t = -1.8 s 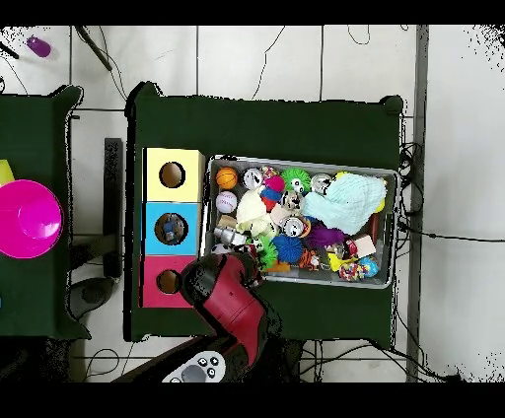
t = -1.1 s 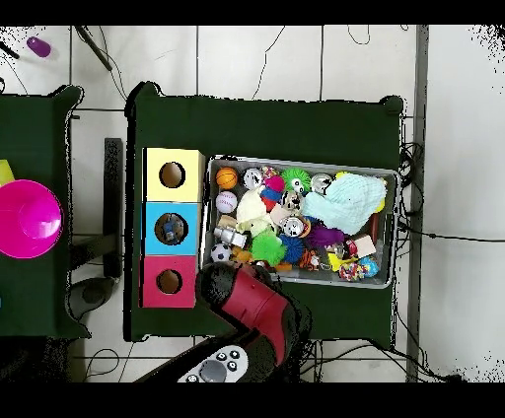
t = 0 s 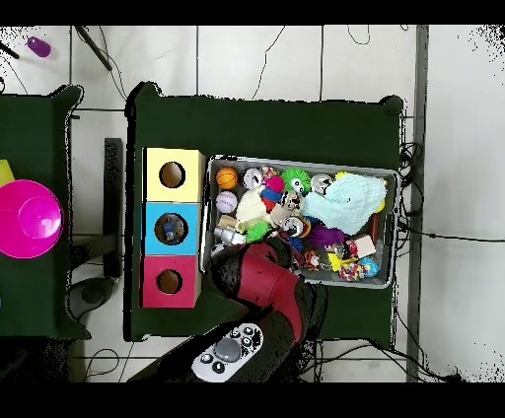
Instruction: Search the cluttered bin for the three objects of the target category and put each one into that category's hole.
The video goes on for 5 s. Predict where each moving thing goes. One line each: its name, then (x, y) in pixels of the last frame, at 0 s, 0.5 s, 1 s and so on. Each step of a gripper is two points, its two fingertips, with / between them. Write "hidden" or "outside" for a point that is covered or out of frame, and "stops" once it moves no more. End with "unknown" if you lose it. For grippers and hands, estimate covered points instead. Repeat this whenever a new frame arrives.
green spiky ball: (262, 237) (262, 237) (262, 237) (263, 237) (263, 237) (263, 238) (261, 243) hidden hidden (325, 258) (332, 259)
gripper: (301, 239)/(311, 253) (302, 232)/(311, 245) (288, 230)/(296, 244) (275, 230)/(281, 244) (270, 235)/(275, 250) (270, 244)/(270, 244) (268, 244)/(268, 244) (262, 266)/(262, 266) (272, 270)/(272, 270) (315, 263)/(315, 263) (331, 264)/(331, 264)

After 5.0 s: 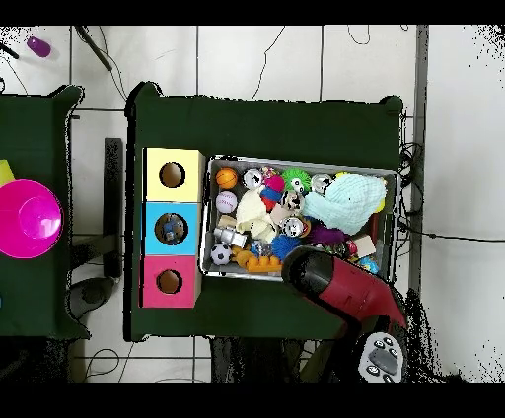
gripper: (331, 264)/(331, 264) (316, 251)/(325, 265) (309, 248)/(318, 261) (281, 242)/(291, 254) (274, 240)/(284, 252) (282, 229)/(291, 242) (278, 218)/(286, 231) (270, 218)/(278, 231) (256, 244)/(262, 258) (249, 264)/(254, 279) (252, 266)/(257, 280)

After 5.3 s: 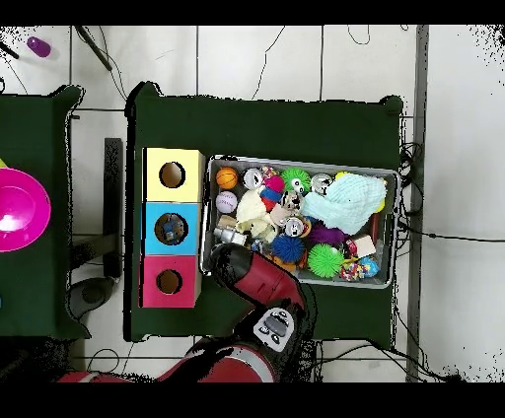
pink plastic bowl: (14, 210) hidden hidden (0, 194) hidden hidden hidden hidden hidden hidden hidden
gripper: (253, 266)/(258, 280) (253, 267)/(258, 281) (254, 266)/(260, 280) (257, 264)/(262, 278) (261, 255)/(266, 270) (265, 244)/(271, 258) (271, 230)/(278, 244) (272, 226)/(279, 240) (269, 227)/(276, 241) (268, 242)/(273, 256) (262, 255)/(267, 269)

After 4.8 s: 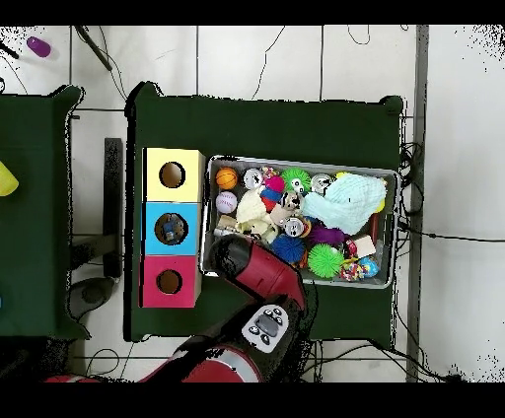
gripper: (266, 246)/(271, 260) (259, 255)/(264, 269) (260, 253)/(265, 267) (261, 253)/(267, 267) (266, 253)/(272, 265) (274, 256)/(277, 261) (280, 256)/(283, 261) (283, 253)/(291, 266) (286, 253)/(293, 265) (285, 251)/(292, 263) (282, 252)/(288, 264)

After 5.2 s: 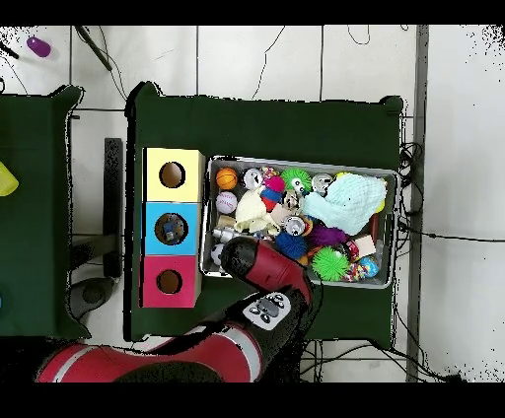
gripper: (282, 249)/(289, 262) (281, 245)/(286, 259) (276, 232)/(281, 246) (271, 205)/(275, 219) (274, 198)/(277, 212) (249, 222)/(253, 236) (237, 240)/(241, 254) (269, 253)/(273, 268) (285, 260)/(291, 274) (285, 254)/(291, 268) (278, 254)/(284, 267)

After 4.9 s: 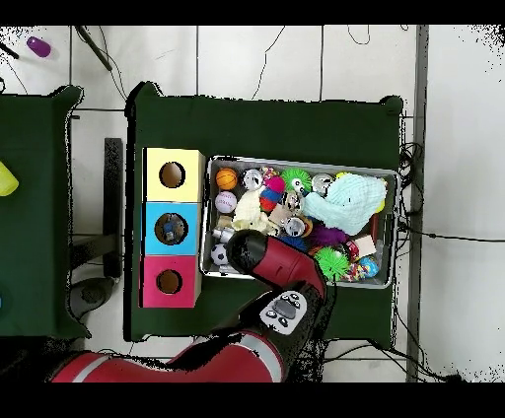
gripper: (279, 254)/(285, 267) (278, 252)/(284, 265) (278, 237)/(284, 250) (273, 233)/(278, 246) (273, 234)/(276, 247) (266, 235)/(266, 239) (264, 236)/(264, 240) (262, 241)/(262, 245) (257, 241)/(257, 246) (252, 249)/(252, 253) (239, 256)/(239, 260)

